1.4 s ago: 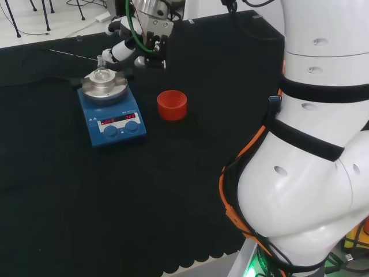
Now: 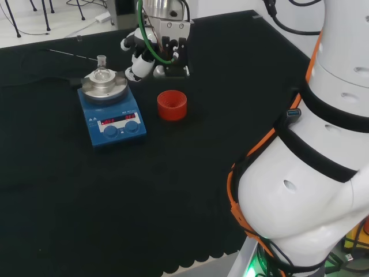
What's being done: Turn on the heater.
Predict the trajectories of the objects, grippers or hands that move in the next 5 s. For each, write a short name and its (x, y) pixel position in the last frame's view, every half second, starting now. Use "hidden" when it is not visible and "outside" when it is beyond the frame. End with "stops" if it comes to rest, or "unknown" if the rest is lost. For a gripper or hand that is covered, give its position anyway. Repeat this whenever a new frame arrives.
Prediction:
robot's hand: (134, 70) (128, 67) (136, 80) (130, 97) (129, 96) (132, 98) (132, 100) (133, 104) (131, 107) (130, 111) (128, 118)

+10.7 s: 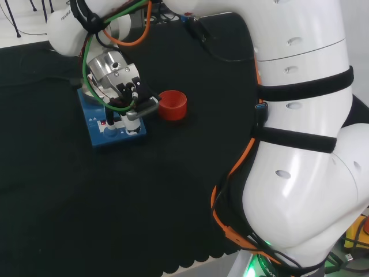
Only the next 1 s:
robot's hand: (131, 118) (131, 117) (132, 108)

